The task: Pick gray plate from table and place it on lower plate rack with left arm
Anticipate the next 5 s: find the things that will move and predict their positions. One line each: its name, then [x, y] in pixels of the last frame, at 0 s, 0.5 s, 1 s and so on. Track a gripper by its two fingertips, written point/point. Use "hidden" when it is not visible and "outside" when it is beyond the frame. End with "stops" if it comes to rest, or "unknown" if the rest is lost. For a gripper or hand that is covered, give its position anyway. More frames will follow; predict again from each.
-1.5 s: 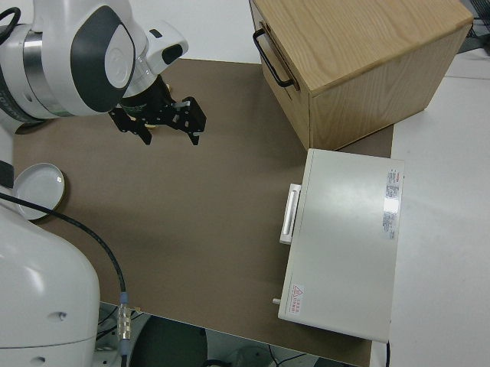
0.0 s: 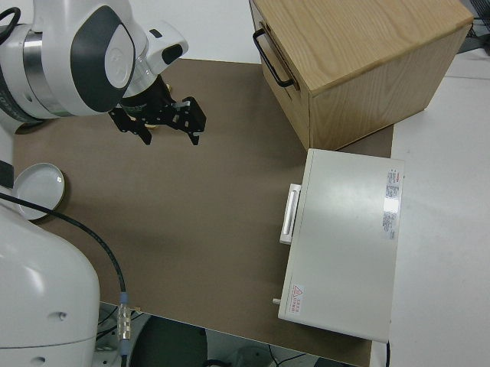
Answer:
gray plate: [38, 191] [38, 191] [38, 191] [38, 191] [39, 190] [39, 190] [33, 178] [27, 165] hidden hidden hidden
left gripper: outside outside outside outside outside [17, 190]/[12, 193] [11, 178]/[7, 181] [4, 165]/[1, 168] outside outside outside

